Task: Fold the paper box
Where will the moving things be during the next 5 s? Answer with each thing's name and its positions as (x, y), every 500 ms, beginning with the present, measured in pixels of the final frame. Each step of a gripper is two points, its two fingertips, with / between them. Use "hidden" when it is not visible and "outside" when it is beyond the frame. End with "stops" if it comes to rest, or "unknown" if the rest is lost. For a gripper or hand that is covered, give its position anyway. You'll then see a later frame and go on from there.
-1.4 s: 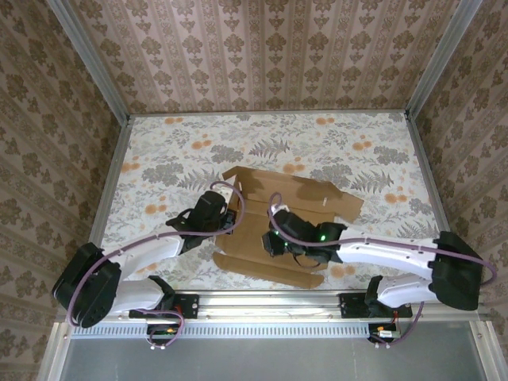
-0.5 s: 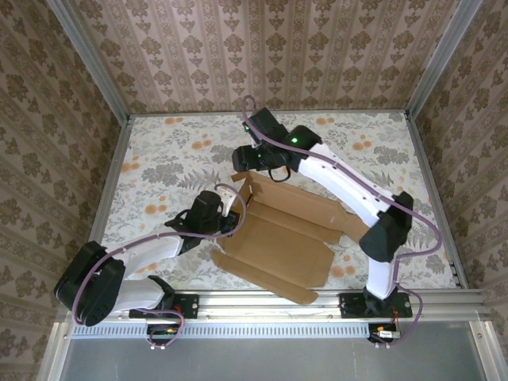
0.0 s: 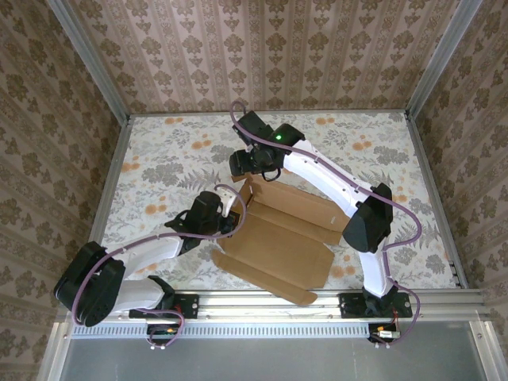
robot's right gripper: (237, 169)/(257, 166) (244, 173)/(259, 170) (250, 174)/(262, 171) (249, 176)/(261, 173) (247, 180)/(257, 178) (249, 181)/(258, 179) (248, 180)/(258, 180) (255, 177)/(261, 179) (257, 176)/(261, 177) (260, 178)/(262, 179) (261, 182)/(262, 182)

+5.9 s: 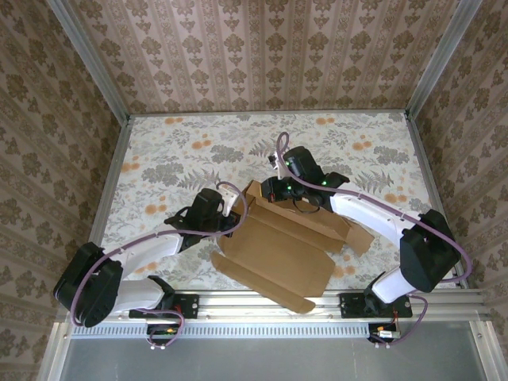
robot's left gripper: (238, 216)/(238, 216) (240, 217)/(240, 217) (242, 216)/(242, 216) (242, 216)/(242, 216) (243, 216)/(243, 216) (239, 216)/(241, 217) (229, 205)/(234, 207) (221, 202)/(229, 204) (241, 207)/(248, 212) (247, 198)/(254, 203) (252, 191)/(257, 194)
robot's right gripper: (261, 190)/(262, 189) (257, 185)/(260, 183) (252, 181)/(260, 177) (248, 180)/(260, 174) (247, 180)/(261, 174) (247, 180)/(260, 175) (247, 179)/(260, 173) (246, 179)/(259, 174) (245, 180)/(258, 175) (246, 179)/(258, 175) (251, 174)/(261, 172)

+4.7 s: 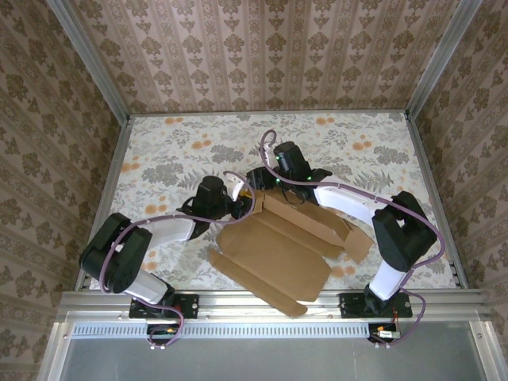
brown cardboard box: (283, 246) (279, 245) (276, 245) (275, 242) (274, 237) (272, 236) (271, 236) (265, 232) (257, 227) stops
robot's left gripper: (248, 194)/(255, 199) (253, 190)/(256, 192) (252, 189)/(255, 191) (244, 189)/(248, 191) (234, 193)/(238, 195) (233, 207)/(239, 211) (250, 240)/(255, 245) (259, 247)/(264, 252) (260, 246)/(267, 250) (254, 232)/(276, 248) (249, 242)/(271, 257)
robot's right gripper: (248, 177)/(259, 174) (252, 173)/(262, 171) (253, 173)/(262, 171) (260, 170)/(272, 171) (282, 179)/(295, 178) (317, 203)/(332, 204) (318, 213)/(333, 219) (305, 198)/(318, 205) (290, 185)/(301, 191) (300, 186)/(312, 191) (303, 213)/(318, 217)

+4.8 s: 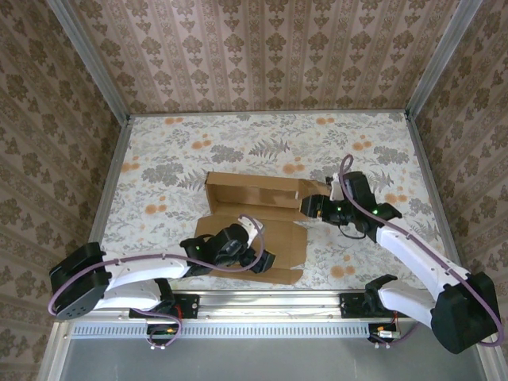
robot's left gripper: (250, 239)/(272, 255) (247, 246)/(269, 261) (252, 245)/(275, 258) (252, 245)/(275, 258) (252, 245)/(275, 258) (252, 245)/(275, 258) (252, 245)/(275, 258) (253, 241)/(277, 255) (251, 247)/(274, 262) (255, 247)/(277, 262) (258, 246)/(280, 260)
robot's right gripper: (301, 207)/(314, 211) (306, 207)/(320, 210) (297, 209)/(316, 216) (290, 203)/(310, 210) (280, 207)/(300, 211) (274, 208)/(294, 211) (293, 216)/(315, 216) (319, 191)/(342, 191) (319, 184)/(343, 183) (313, 182)/(327, 181) (317, 183)/(318, 183)

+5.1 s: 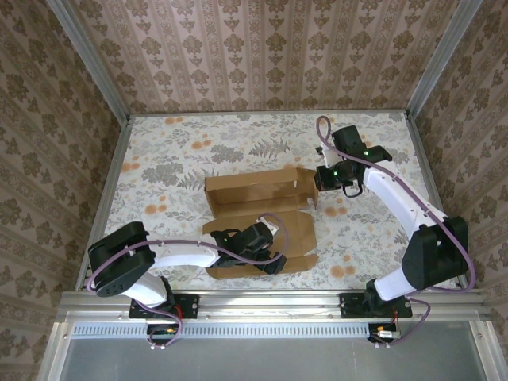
brown cardboard box: (260, 222) (260, 222) (258, 222) (255, 225) (251, 228) (243, 234) (239, 237) stops
robot's left gripper: (258, 246)/(280, 260) (258, 245)/(280, 259) (258, 245)/(280, 257) (257, 245)/(279, 255) (258, 228)/(280, 240) (217, 180)/(239, 185) (221, 171)/(241, 173) (229, 168)/(248, 169) stops
robot's right gripper: (317, 184)/(317, 184) (310, 192)/(311, 192) (298, 195)/(299, 195) (296, 198)/(297, 198) (293, 197)/(293, 197) (265, 187)/(266, 187) (260, 189)/(261, 189) (259, 189)/(260, 189) (259, 190)/(260, 189) (260, 195)/(268, 190) (275, 188)/(298, 180)

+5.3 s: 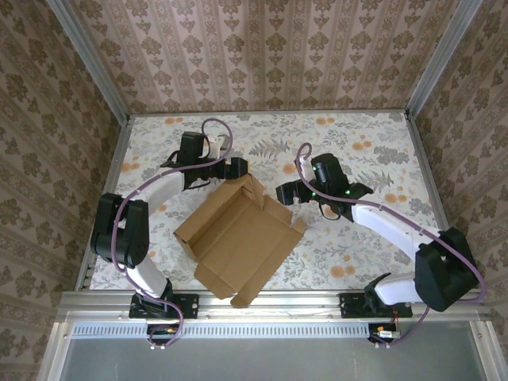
robot's left gripper: (232, 167)/(248, 168) (232, 168)/(248, 168) (232, 168)/(248, 168) (236, 170)/(251, 169) (240, 171)/(252, 170) (238, 170)/(250, 168) (238, 170)/(250, 168) (241, 173)/(253, 171) (241, 173)/(253, 171) stops
robot's right gripper: (279, 190)/(303, 182) (272, 191)/(294, 180) (257, 194)/(278, 181) (246, 191)/(263, 180) (246, 189)/(258, 181) (246, 184)/(254, 180) (248, 182)/(256, 178) (248, 192)/(259, 187) (264, 193)/(274, 193) (262, 186)/(270, 189) (257, 185)/(265, 189)

